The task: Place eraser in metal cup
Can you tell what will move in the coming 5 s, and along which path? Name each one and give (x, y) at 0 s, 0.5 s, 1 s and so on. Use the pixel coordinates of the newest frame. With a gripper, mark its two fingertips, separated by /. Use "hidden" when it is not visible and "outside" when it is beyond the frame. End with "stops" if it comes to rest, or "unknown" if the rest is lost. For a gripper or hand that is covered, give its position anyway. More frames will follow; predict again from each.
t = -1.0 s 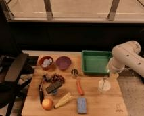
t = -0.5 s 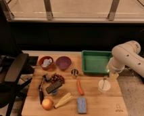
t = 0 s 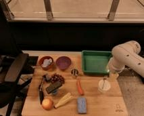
robot's right gripper: (111, 82)/(107, 68) (111, 82)/(107, 68) (111, 82)/(107, 68) (109, 80)/(103, 67) (96, 78)/(86, 67) (89, 80)/(78, 70) (87, 81)/(75, 71) (72, 85)/(61, 75) (63, 88)/(52, 80) (61, 91)/(49, 82) (60, 90)/(51, 84)

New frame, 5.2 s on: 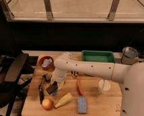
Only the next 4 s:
dark gray eraser: (54, 87) (60, 79) (66, 72) (72, 65) (74, 66) (76, 67) (78, 69) stops
robot's right gripper: (58, 89)/(53, 85) (59, 82)/(59, 82) (70, 70)/(70, 69) (73, 65)/(73, 65) (76, 66)/(75, 65) (81, 68)/(80, 67) (81, 69)/(79, 67) (83, 73)/(77, 65) (84, 73)/(76, 64)

